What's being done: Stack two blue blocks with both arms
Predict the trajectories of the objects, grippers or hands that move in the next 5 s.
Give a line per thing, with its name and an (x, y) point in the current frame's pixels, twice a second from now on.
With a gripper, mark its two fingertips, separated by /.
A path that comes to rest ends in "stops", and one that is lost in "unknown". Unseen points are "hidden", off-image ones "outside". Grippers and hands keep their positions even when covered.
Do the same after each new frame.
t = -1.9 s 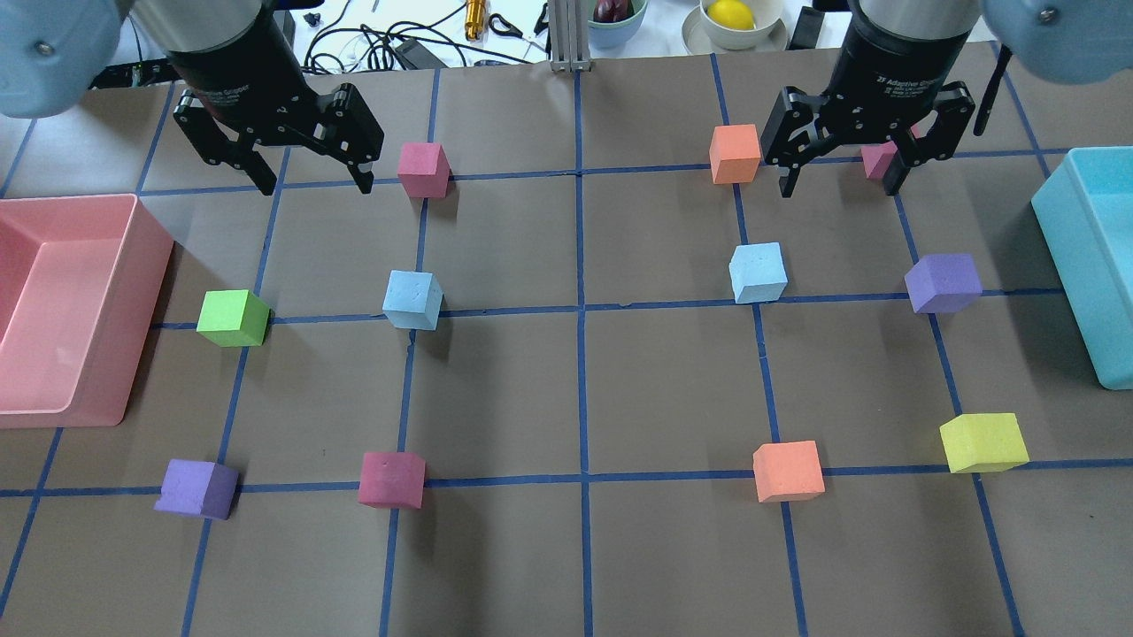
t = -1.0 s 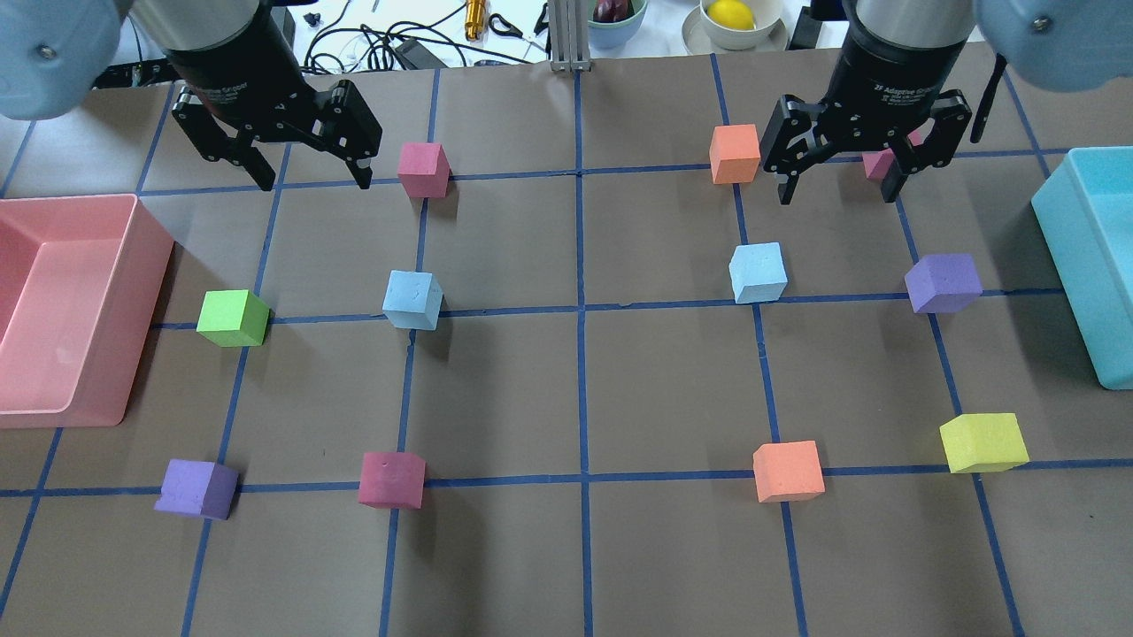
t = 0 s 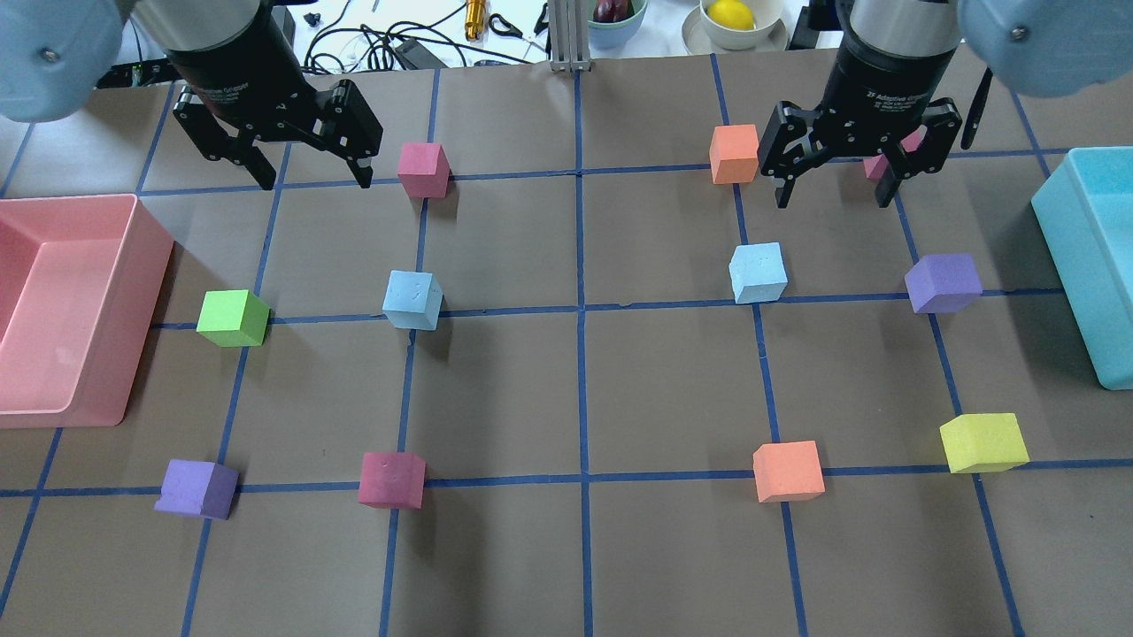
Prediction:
light blue block: (758, 273) (758, 273) (758, 273) (758, 273) (751, 270) (714, 258) (677, 246) (631, 249) (586, 258) stops
robot's left gripper: (276, 183)/(365, 181) (276, 183)/(365, 181) (277, 183)/(365, 181) (277, 183)/(365, 181) (277, 183)/(365, 181) (277, 183)/(365, 181) (278, 184)/(366, 181) (279, 182)/(364, 180) (310, 221)/(384, 217) (347, 277)/(413, 275) (369, 293)/(429, 291)
robot's right gripper: (784, 201)/(875, 200) (757, 211)/(835, 211) (736, 232)/(803, 228) (726, 255)/(788, 249) (725, 274)/(783, 265) (731, 263)/(766, 259) (669, 235)/(705, 234) (597, 249)/(630, 248) (572, 254)/(605, 255) (570, 257)/(602, 259) (560, 255)/(604, 258)

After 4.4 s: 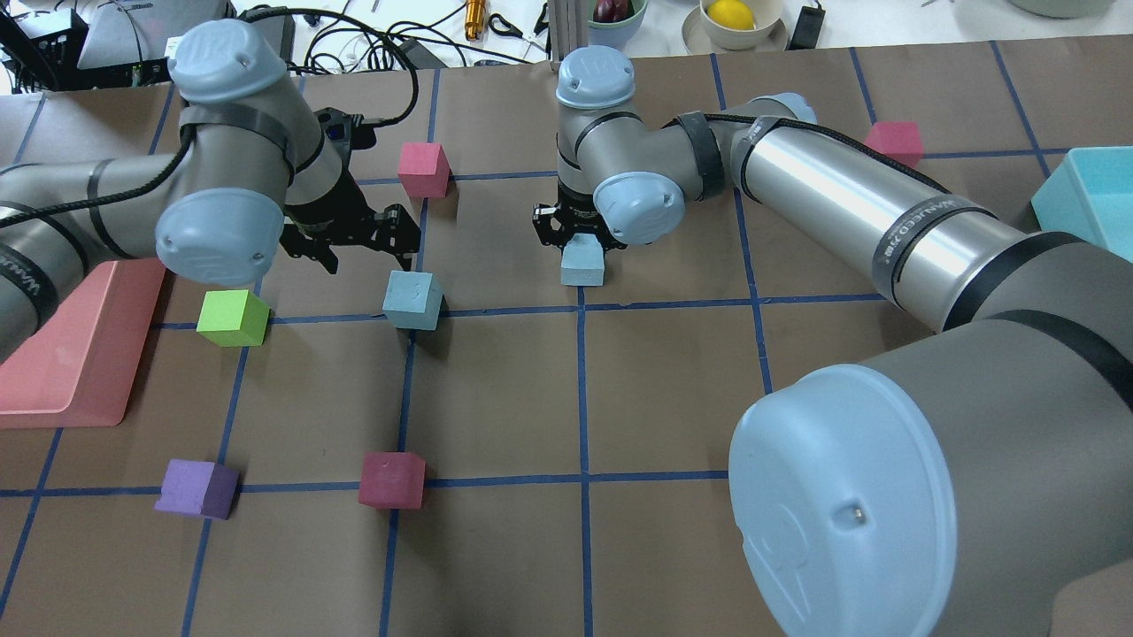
light blue block: (413, 299) (413, 299) (415, 297) (446, 269) (476, 241) (508, 217) (552, 229) (577, 235) stops
robot's left gripper: (339, 267)/(406, 264) (365, 292)/(426, 289) (380, 293)/(437, 293) (395, 287)/(429, 288) (415, 230)/(447, 231) (493, 209)/(527, 208) (551, 225)/(584, 220) (551, 233)/(596, 226) (533, 216)/(597, 206) (457, 173)/(533, 161) (379, 189)/(466, 172)
robot's right gripper: (570, 256)/(602, 258) (566, 257)/(599, 259) (555, 243)/(614, 247) (617, 198)/(681, 204) (705, 179)/(780, 182) (760, 173)/(846, 168) (767, 181)/(855, 175) (786, 183)/(877, 173) stops

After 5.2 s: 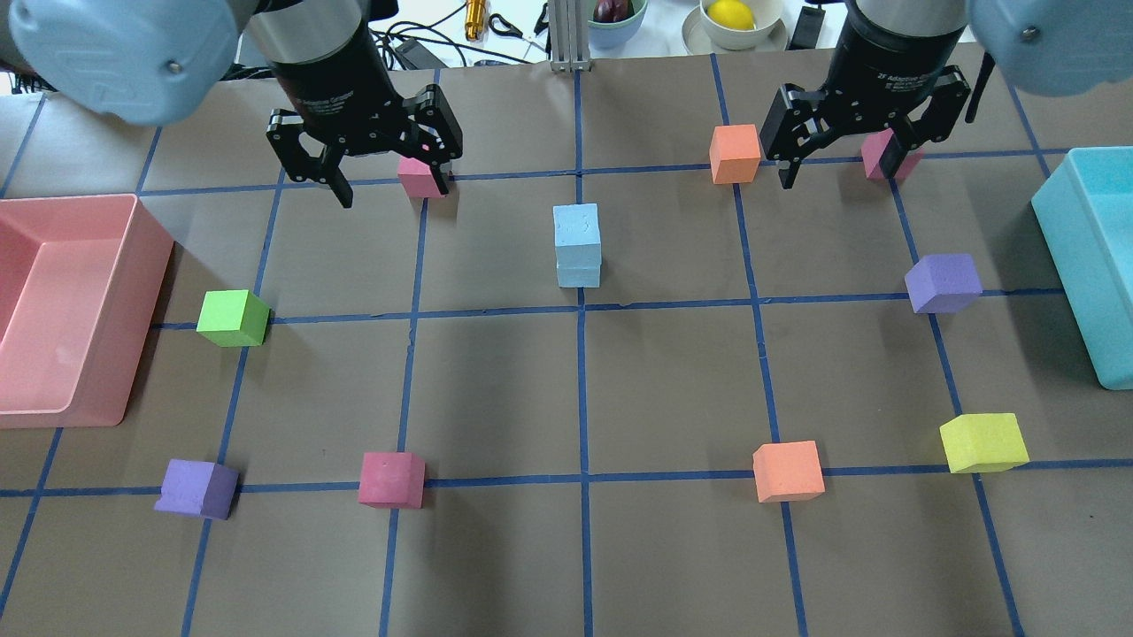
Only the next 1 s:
robot's left gripper: (355, 200)/(442, 187) (309, 196)/(398, 188) (307, 180)/(395, 171)

